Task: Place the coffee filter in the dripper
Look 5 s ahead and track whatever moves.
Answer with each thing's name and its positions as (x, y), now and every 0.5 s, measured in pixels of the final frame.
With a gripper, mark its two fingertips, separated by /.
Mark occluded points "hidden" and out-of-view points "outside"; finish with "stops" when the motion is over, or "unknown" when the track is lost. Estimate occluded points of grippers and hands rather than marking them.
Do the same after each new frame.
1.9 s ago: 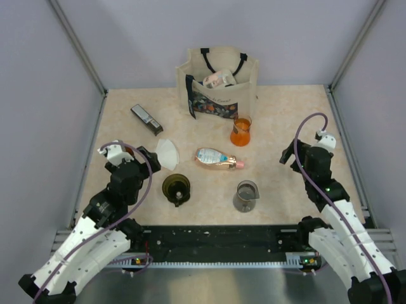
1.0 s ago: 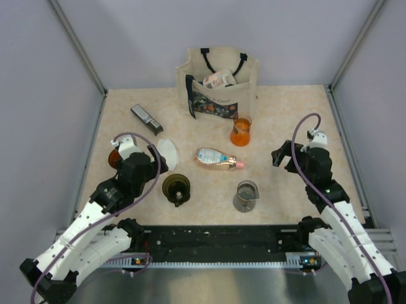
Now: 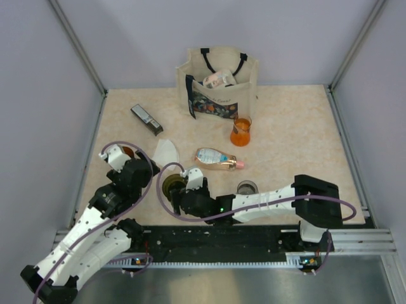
dark green coffee dripper: (176, 189) (177, 187) (178, 184) (179, 182) (196, 158) (226, 152) (247, 135) (248, 121) (241, 116) stops
robot's left gripper: (133, 176)/(152, 162) (132, 177)/(150, 163) (131, 177)/(149, 163) (131, 177)/(149, 164) (131, 175)/(149, 161) (133, 171)/(152, 158) (142, 167)/(162, 156) stops
robot's right gripper: (172, 202)/(192, 193) (172, 200)/(187, 195) (180, 197)/(189, 194) (182, 193)/(184, 192) (197, 172)/(199, 171) (229, 161)/(232, 160) (258, 150)/(261, 149) (253, 131)/(256, 130) (245, 124)/(247, 123) stops

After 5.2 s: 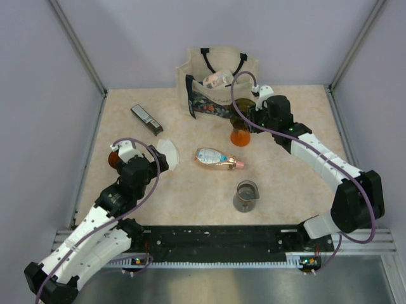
robot's left gripper: (143, 165)/(163, 155) (143, 165)/(163, 156) (145, 167)/(165, 157) (140, 168)/(156, 155) (135, 170)/(151, 156) stops
robot's right gripper: (246, 122)/(252, 120) (240, 121)/(261, 114) (239, 121)/(260, 114) (193, 135)/(210, 129) (167, 148)/(181, 143) (164, 151)/(176, 147) (165, 153)/(176, 149) (165, 153)/(175, 149) (166, 155)/(175, 150) (167, 155)/(176, 150) (164, 151)/(172, 147)

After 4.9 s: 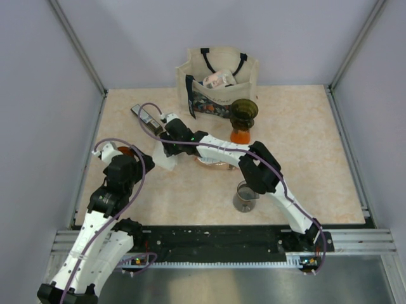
white paper coffee filter: (166, 155) (165, 155) (165, 155) (165, 155) (164, 156) (162, 157) (161, 158) (162, 159) (175, 163) (193, 161) (207, 173)
white paper coffee filter: (166, 155) (165, 155) (165, 155) (165, 155) (164, 156) (162, 157) (161, 158) (162, 159) (173, 163) (178, 160) hidden
robot's left gripper: (133, 172)/(150, 157) (132, 172)/(149, 157) (132, 172)/(149, 157) (132, 172)/(149, 157) (132, 172)/(149, 157) (132, 172)/(149, 158) (133, 172)/(149, 158) (133, 172)/(149, 158) (134, 172)/(151, 158) (143, 167)/(160, 157) (180, 166)/(193, 165)
robot's right gripper: (165, 152)/(173, 148) (163, 151)/(171, 147) (163, 150)/(171, 147) (164, 151)/(172, 147) (163, 153)/(171, 150) (163, 153)/(170, 151) (163, 154)/(169, 153) (164, 153)/(164, 153) (177, 151)/(177, 151) (204, 165)/(204, 165) (213, 183)/(213, 183)

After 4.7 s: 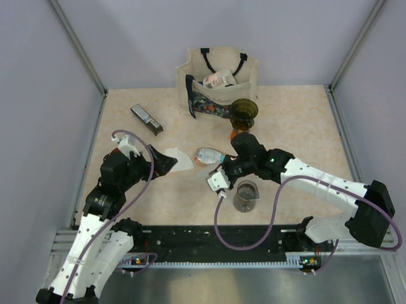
white paper coffee filter: (207, 172) (207, 174) (207, 175) (206, 175) (204, 172) (198, 167) (186, 156) (180, 147) (182, 145) (185, 144) (187, 146)
robot's left gripper: (161, 165)/(176, 159) (192, 174)/(207, 177) (195, 175)/(210, 178) (199, 179)/(210, 182) (204, 177)/(204, 177) (188, 162)/(188, 162) (179, 156)/(179, 156) (176, 144)/(176, 144) (179, 142)/(179, 142) (179, 140)/(179, 140) (174, 142)/(174, 142)
robot's right gripper: (209, 175)/(209, 175) (214, 184)/(213, 183) (213, 185)/(213, 185) (212, 186)/(211, 186) (212, 185)/(212, 184) (213, 185)/(213, 185) (204, 168)/(201, 142) (190, 140)/(210, 131) (190, 137)/(204, 136) (194, 139)/(199, 139) (195, 143)/(195, 143)

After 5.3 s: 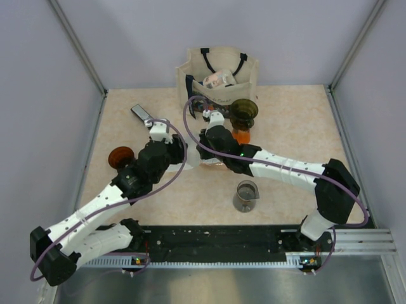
white paper coffee filter: (192, 152) (220, 127) (247, 105) (245, 107) stops
robot's left gripper: (174, 144)/(186, 144) (169, 147)/(189, 150) (163, 150)/(185, 149) stops
robot's right gripper: (198, 146)/(198, 146) (227, 117)/(228, 117) (251, 97)/(251, 97) (248, 107)/(248, 107) (245, 109)/(248, 108) (248, 98)/(254, 95) (246, 100)/(248, 99) (244, 108)/(247, 107) (241, 112)/(243, 111) (241, 115)/(243, 114) (240, 118)/(242, 117)

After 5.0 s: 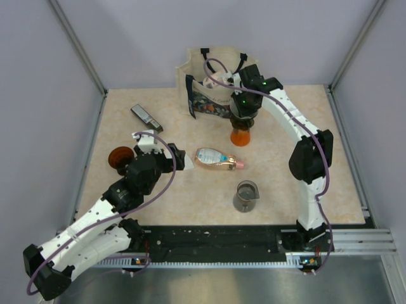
robot's left gripper: (161, 152)/(183, 151) (161, 152)/(183, 151) (161, 152)/(183, 151) (161, 152)/(183, 151) (161, 152)/(183, 151) (161, 153)/(183, 151) (160, 153)/(183, 151) (160, 152)/(182, 151) (159, 154)/(181, 152) (153, 160)/(174, 155) (146, 164)/(167, 155)
robot's right gripper: (240, 118)/(242, 117) (239, 119)/(243, 117) (240, 118)/(242, 117) (240, 115)/(241, 114) (239, 113)/(242, 111) (236, 114)/(243, 111) (239, 112)/(242, 111) (240, 106)/(243, 105) (251, 99)/(263, 95) (265, 133)/(290, 131) (272, 142)/(295, 143)

